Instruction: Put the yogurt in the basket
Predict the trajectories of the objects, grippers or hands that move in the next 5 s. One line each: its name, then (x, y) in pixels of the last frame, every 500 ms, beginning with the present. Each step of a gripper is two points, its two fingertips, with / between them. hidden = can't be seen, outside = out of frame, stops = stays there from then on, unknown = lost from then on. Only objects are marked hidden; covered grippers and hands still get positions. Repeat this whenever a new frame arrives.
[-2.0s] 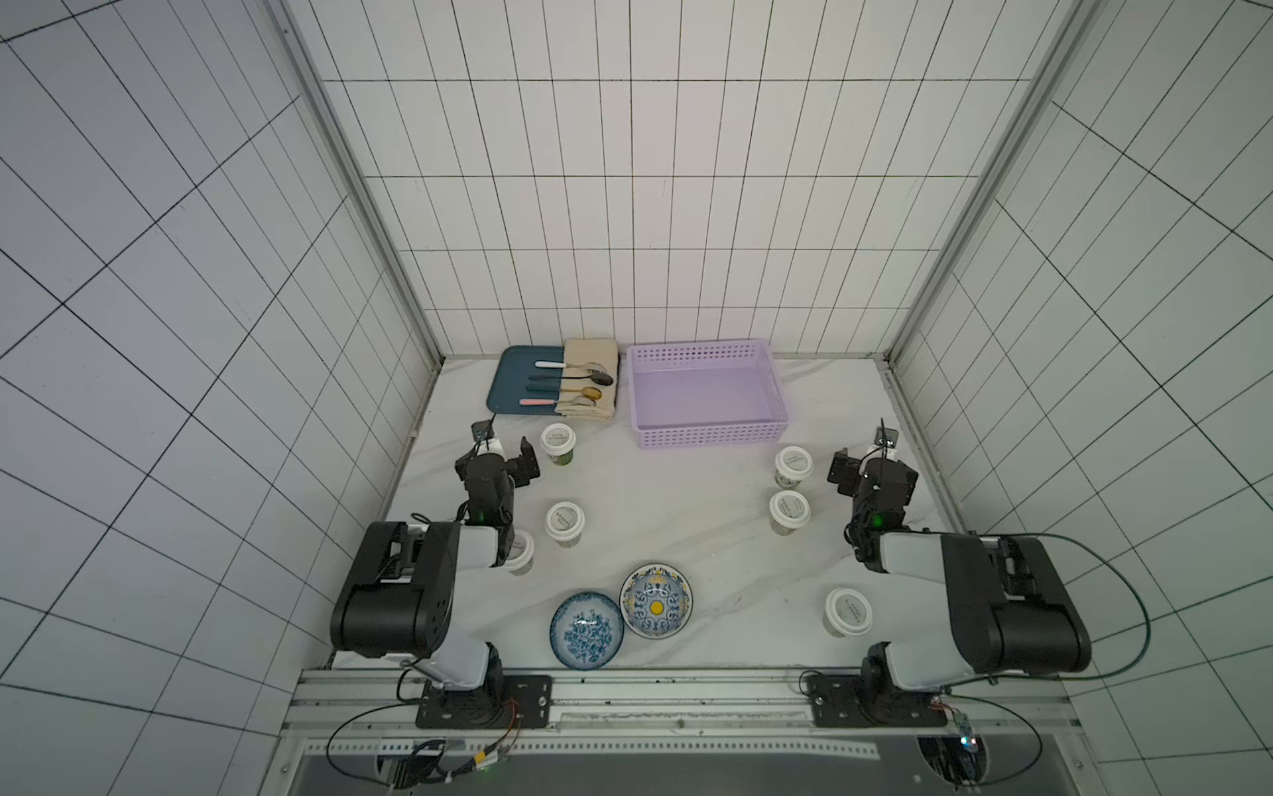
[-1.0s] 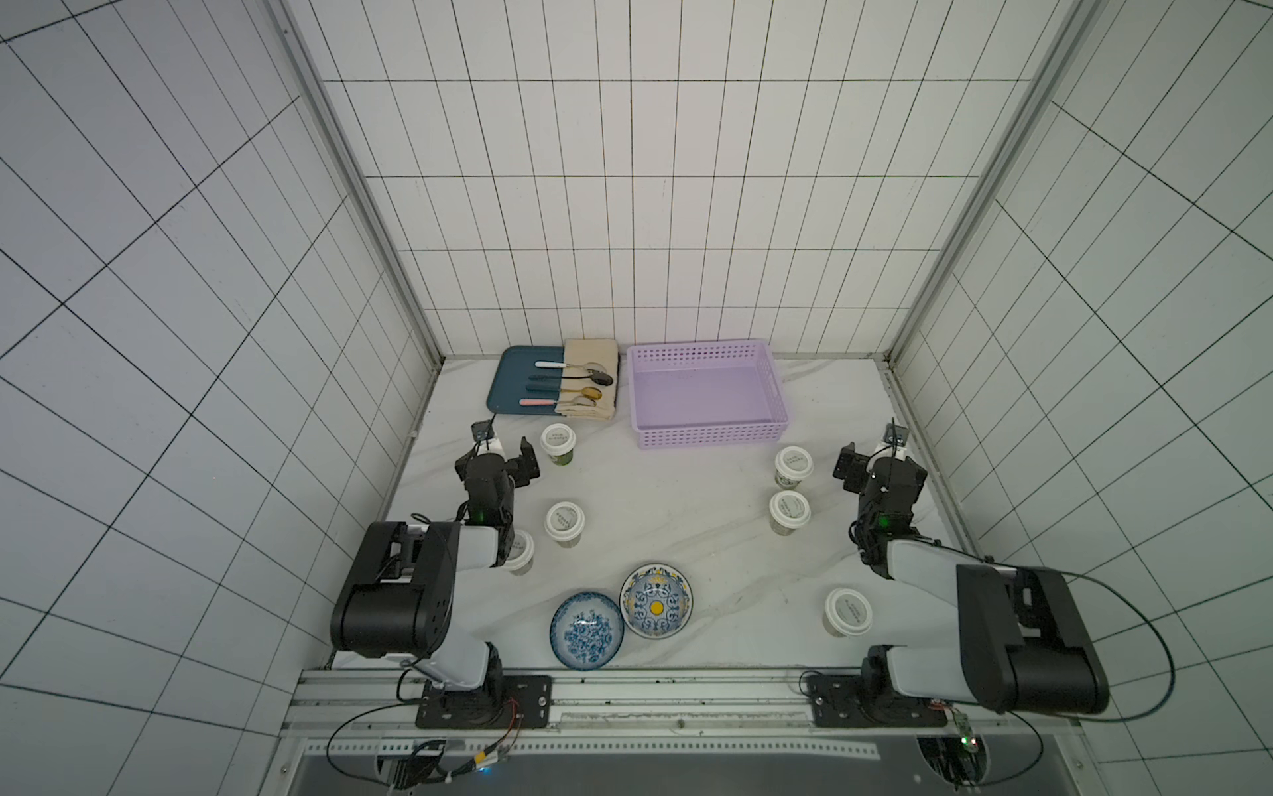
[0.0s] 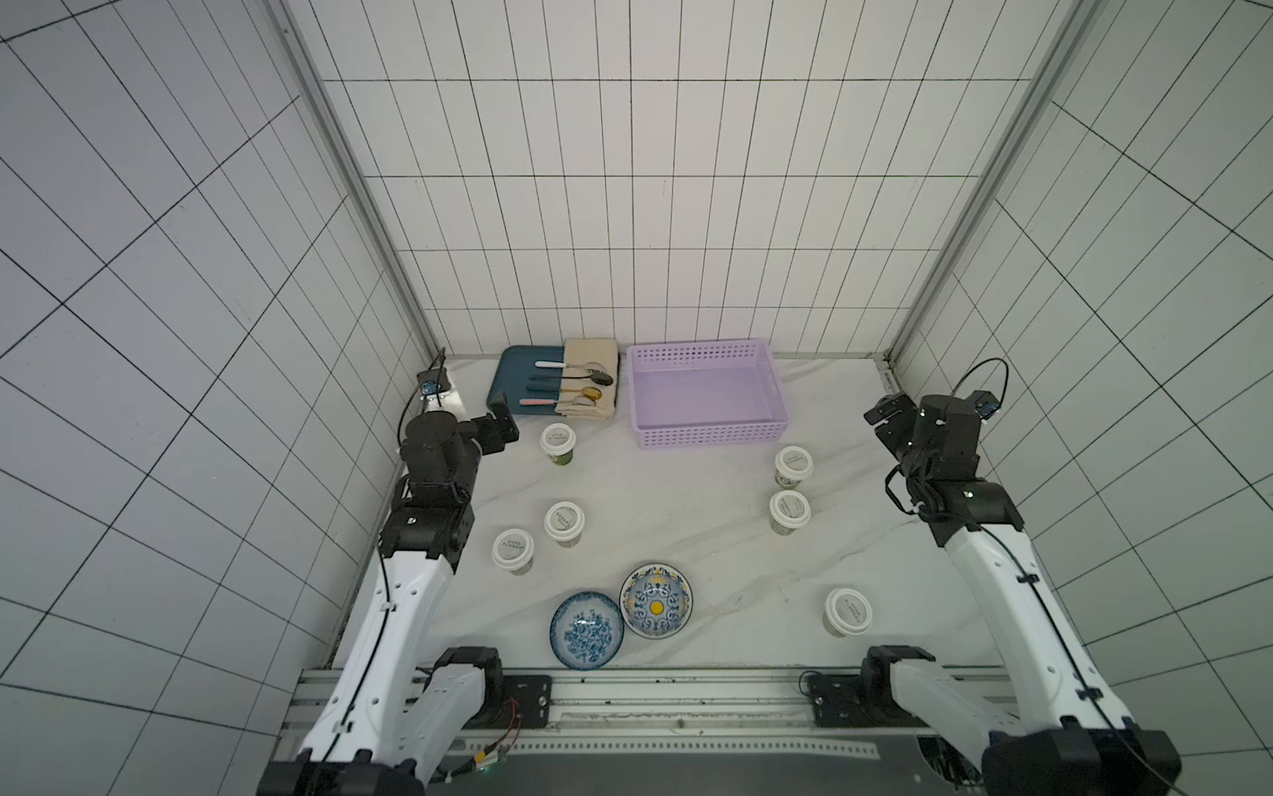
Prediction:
purple plastic basket: (704, 392) (704, 392) (704, 392) (704, 392) (704, 392) (703, 391) (693, 398) (688, 411) (689, 437) (686, 455) (680, 460)
robot's left gripper: (445, 407)/(501, 394) (449, 465)/(501, 450) stops
robot's right gripper: (884, 399)/(919, 441) (810, 408)/(844, 448) (739, 397)/(772, 431) (710, 390)/(738, 420) (704, 408)/(728, 433) (709, 416)/(721, 428) (731, 418)/(734, 421) (748, 412)/(751, 414) (750, 427)/(753, 428) (742, 441)/(744, 441) (733, 446)/(749, 449)

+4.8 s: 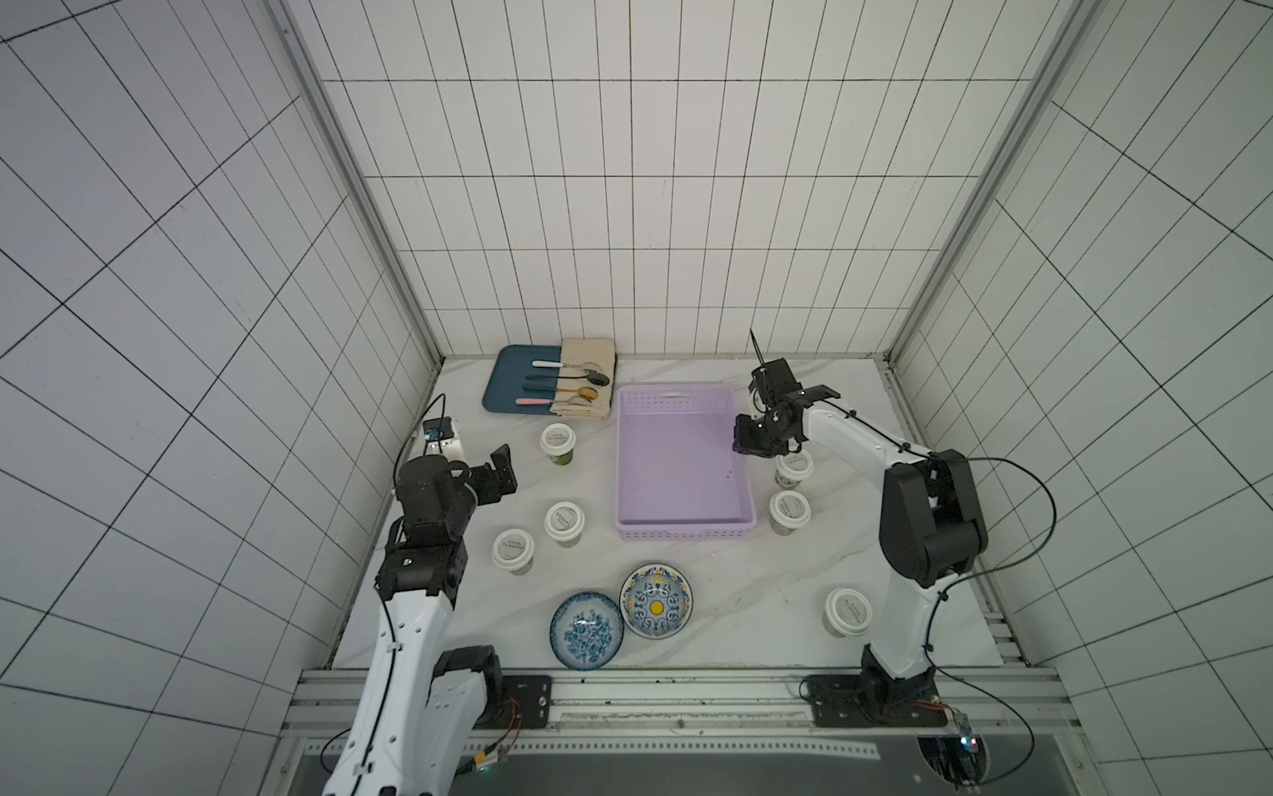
robot's left gripper: (453, 458)/(506, 448) (458, 458)/(510, 449) (462, 448)/(515, 441) (476, 435)/(525, 427) (495, 437)/(541, 426) (515, 430)/(557, 419) (530, 440)/(570, 428) (539, 445)/(576, 432) (543, 446)/(575, 434) (546, 437)/(576, 426) (536, 438)/(576, 426)
robot's right gripper: (734, 447)/(745, 449) (743, 427)/(763, 430) (784, 420)/(828, 423) (837, 454)/(899, 457) (852, 476)/(916, 478) stops

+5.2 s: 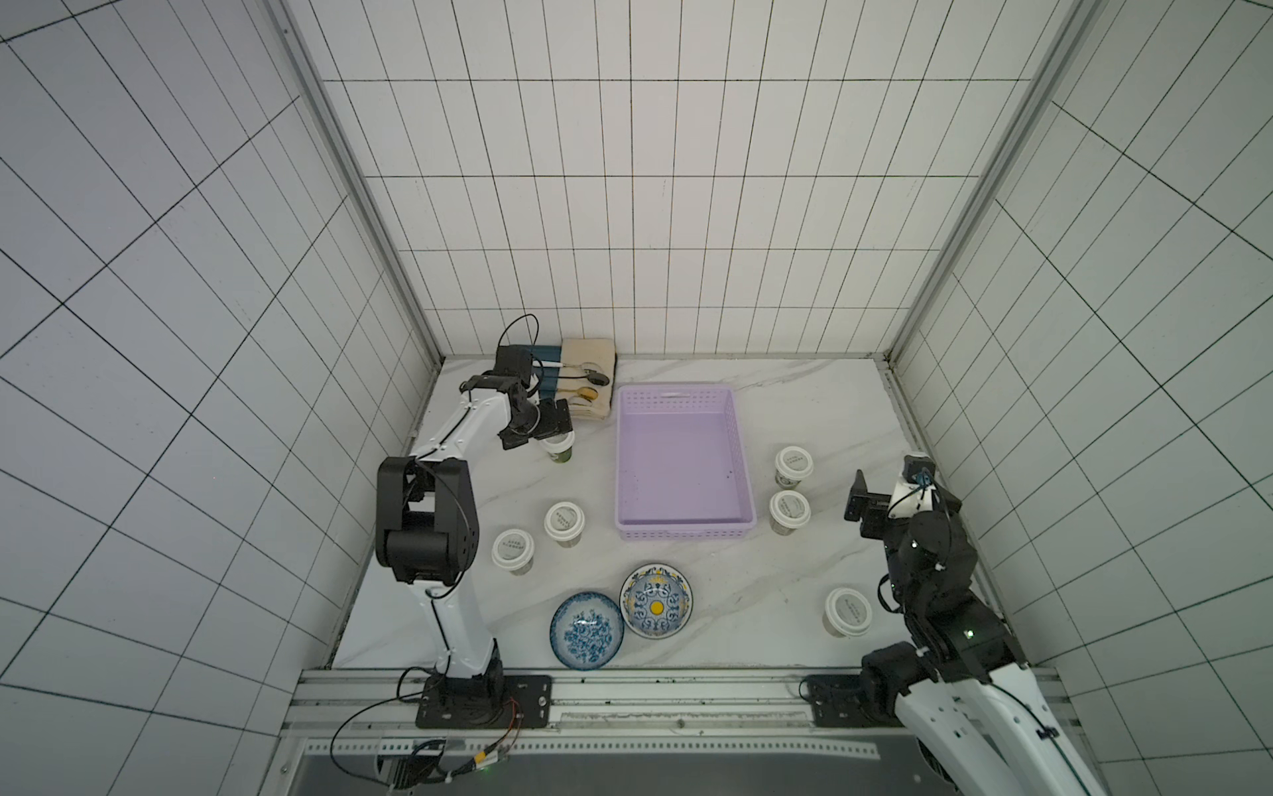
green yogurt cup with white lid: (559, 444) (559, 444) (557, 444) (561, 439) (589, 404) (643, 399) (644, 416) stops
robot's left gripper: (530, 439)/(571, 427) (537, 443)/(576, 431) (543, 442)/(573, 432) (547, 439)/(574, 429) (577, 400)/(603, 390) (631, 397)/(657, 391) (634, 412)/(661, 407) (636, 418)/(664, 415) (631, 417)/(668, 414) (619, 393)/(662, 390) (574, 405)/(620, 401)

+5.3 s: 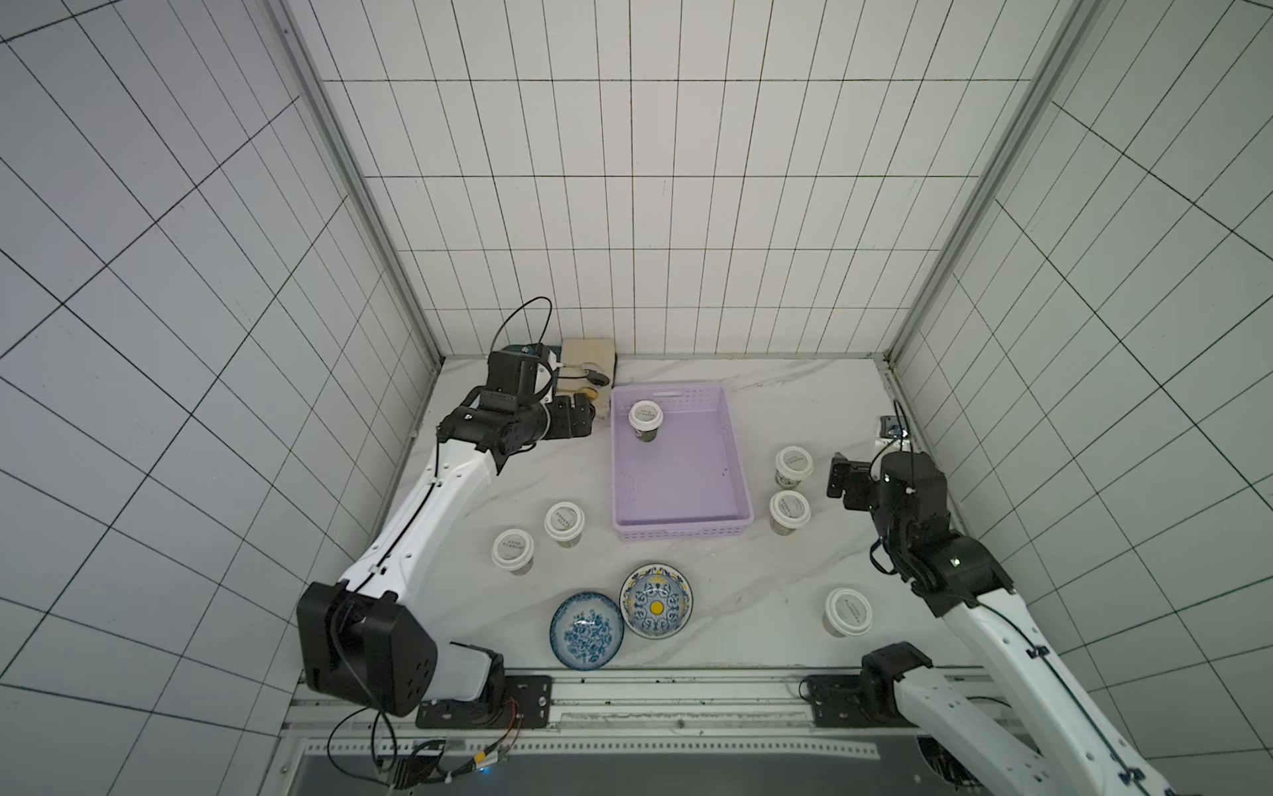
yogurt cup with white lid: (792, 468) (792, 468) (792, 468) (792, 468) (792, 468) (794, 460) (797, 447) (784, 430) (736, 407) (705, 406) (691, 414)
robot's left gripper: (546, 415)/(593, 411) (512, 447)/(558, 442) (494, 447)/(540, 440) stops
robot's right gripper: (839, 456)/(900, 461) (803, 442)/(854, 453) (791, 448)/(835, 467) (780, 445)/(821, 467) (780, 452)/(814, 471) (781, 453)/(811, 470) (785, 445)/(815, 463) (773, 407)/(804, 424) (721, 393)/(752, 407) (689, 391)/(718, 403) (676, 399)/(703, 413)

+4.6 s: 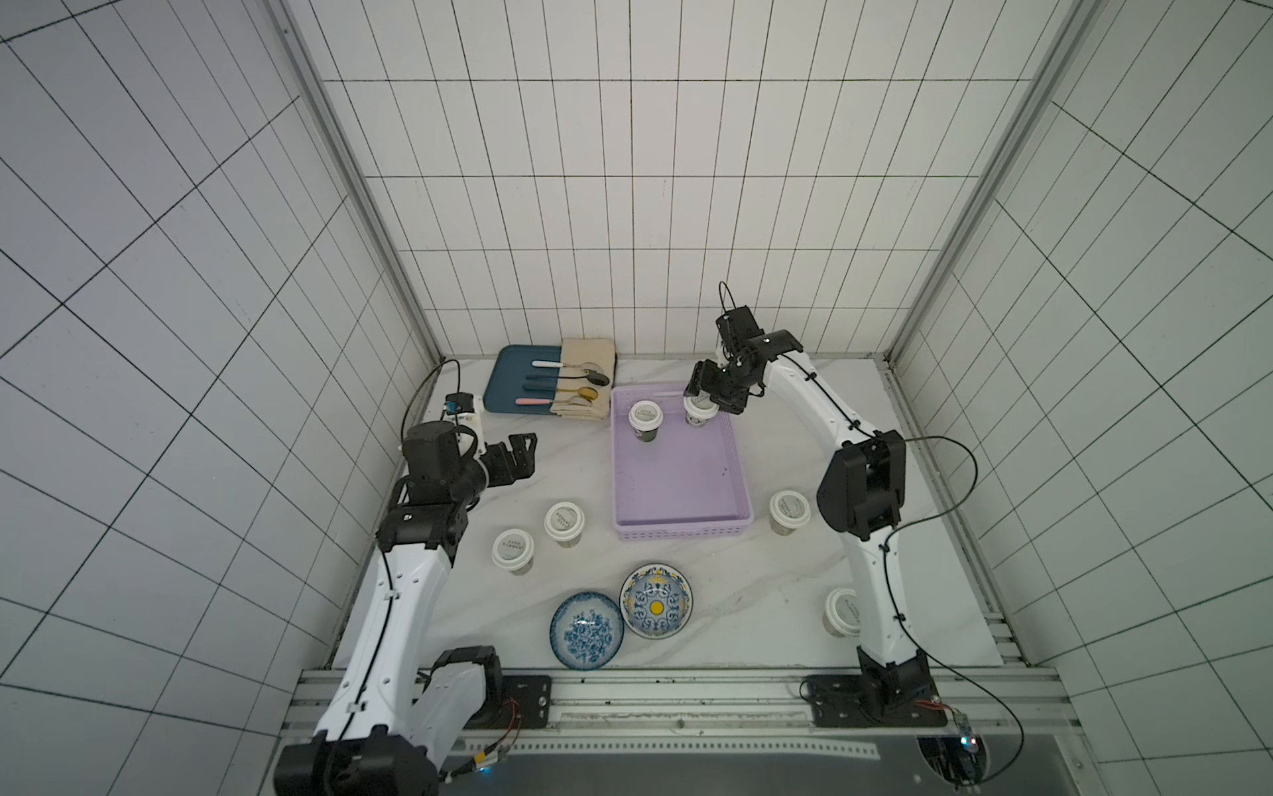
robot's left gripper: (487, 445)/(533, 437) (486, 445)/(533, 438) (486, 445)/(532, 437) (486, 445)/(532, 437) (486, 444)/(533, 439) (492, 451)/(540, 455) (513, 468)/(558, 482) (527, 490)/(568, 505) (539, 503)/(577, 516) (547, 517)/(581, 530) (553, 519)/(582, 530)
robot's right gripper: (686, 392)/(714, 405) (675, 401)/(701, 414) (671, 400)/(700, 417) (668, 389)/(704, 410) (690, 364)/(730, 384) (737, 377)/(783, 392) (788, 412)/(840, 422) (822, 444)/(880, 445) (828, 471)/(888, 466) stops

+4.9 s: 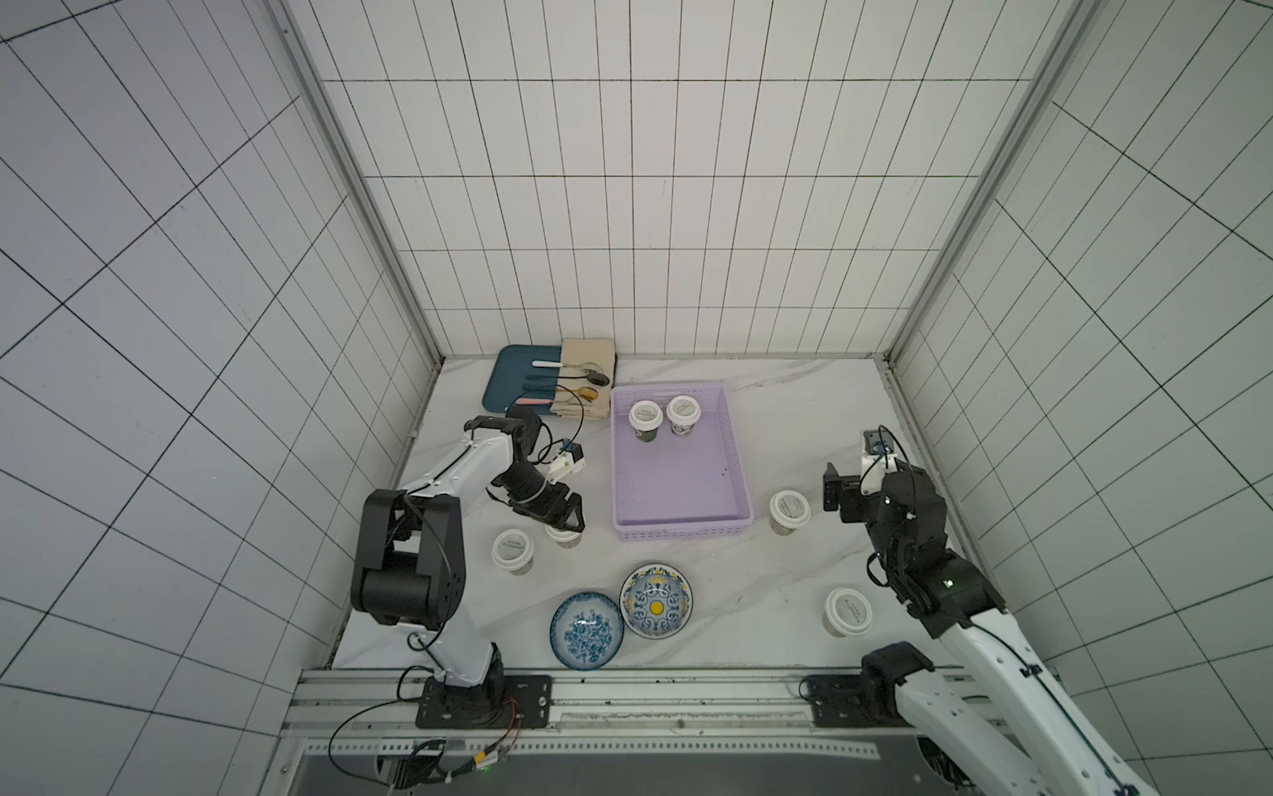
yogurt cup with white lid: (565, 523) (564, 523) (563, 523) (567, 495) (586, 452) (622, 432) (642, 441) (646, 449) stops
robot's left gripper: (553, 519)/(582, 530) (550, 519)/(580, 531) (553, 520)/(577, 530) (554, 505)/(578, 516) (569, 437)/(594, 447) (618, 427)/(642, 438) (637, 438)/(661, 449) (638, 443)/(663, 453) (638, 446)/(664, 456) (634, 444)/(667, 456) (630, 412)/(670, 425)

